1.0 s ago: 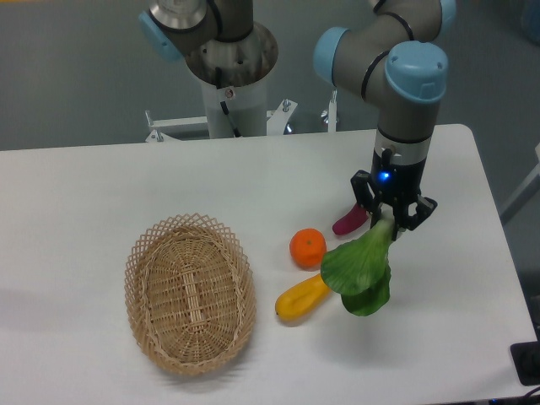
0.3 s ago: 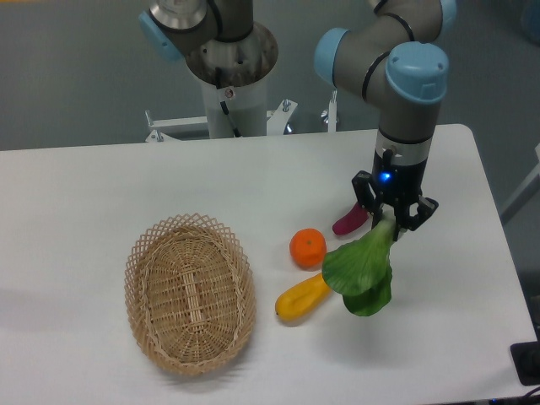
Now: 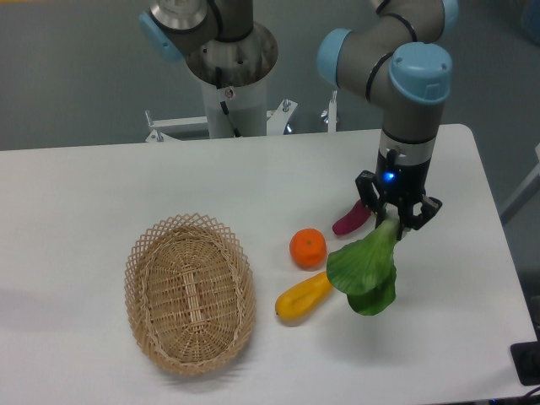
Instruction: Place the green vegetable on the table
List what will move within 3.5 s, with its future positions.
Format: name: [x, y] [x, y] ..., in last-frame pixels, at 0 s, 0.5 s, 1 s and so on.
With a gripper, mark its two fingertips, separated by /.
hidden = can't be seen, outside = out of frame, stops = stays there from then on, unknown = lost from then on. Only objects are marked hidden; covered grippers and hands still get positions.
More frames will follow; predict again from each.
green leafy bok choy: [365, 268] [380, 267] [385, 275] [388, 277] [390, 280] stops
gripper: [401, 236]/[379, 226] [417, 238]/[397, 227] [421, 249]/[402, 238] [419, 253]/[397, 239] [431, 254]/[390, 233] [454, 244]/[407, 226] [474, 196]/[425, 178] [480, 159]/[436, 137]

